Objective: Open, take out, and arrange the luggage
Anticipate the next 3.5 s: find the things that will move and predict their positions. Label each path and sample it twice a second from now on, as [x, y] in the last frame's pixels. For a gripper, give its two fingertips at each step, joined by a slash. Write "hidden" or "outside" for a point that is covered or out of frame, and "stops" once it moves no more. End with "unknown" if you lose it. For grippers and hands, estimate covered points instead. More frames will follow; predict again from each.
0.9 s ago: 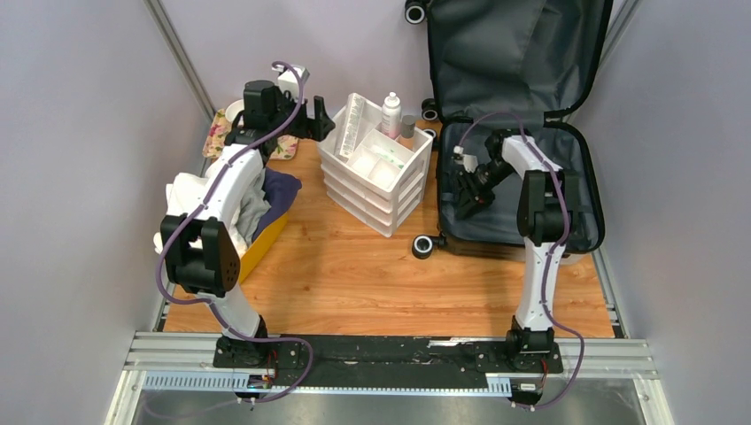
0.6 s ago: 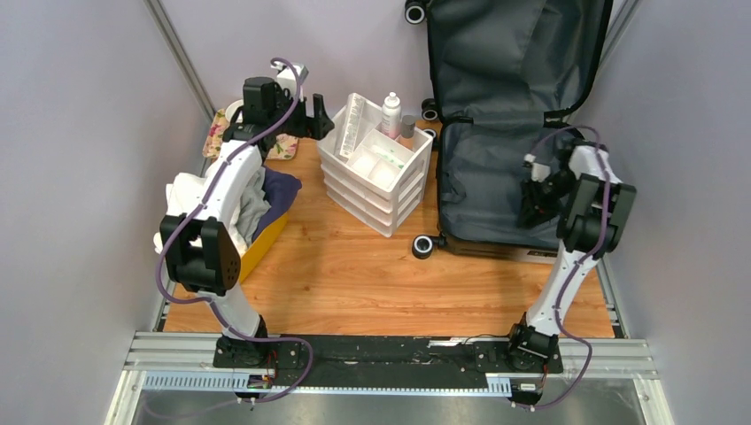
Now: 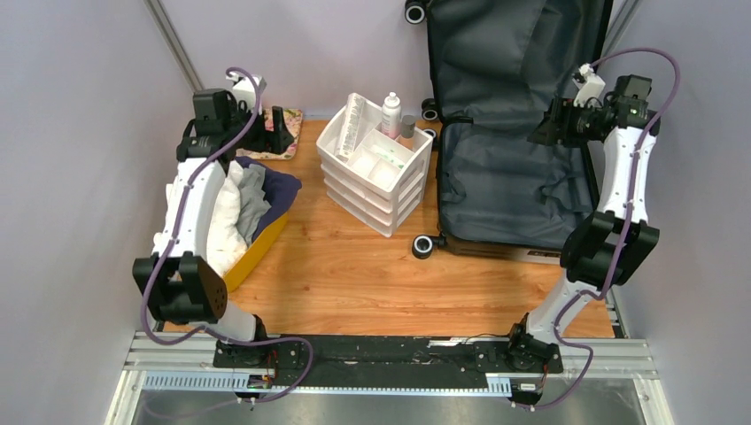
white plastic drawer organizer: [375, 164] [374, 163] [358, 150] [356, 144] [357, 138] [361, 123] [360, 105] [360, 105]
robot's left gripper: [267, 134]/[294, 139] [286, 164]/[309, 174] [301, 189]/[321, 198] [324, 179]/[342, 184] [339, 163]/[354, 164] [347, 144]/[364, 139] [348, 124]/[368, 119] [334, 137]/[358, 138]
robot's right gripper: [528, 139]/[548, 140] [425, 175]/[430, 174] [402, 149]/[407, 148] [404, 125]/[416, 123] [447, 109]/[466, 106] [483, 130]/[503, 131] [492, 133]/[513, 134] [500, 136]/[529, 138]

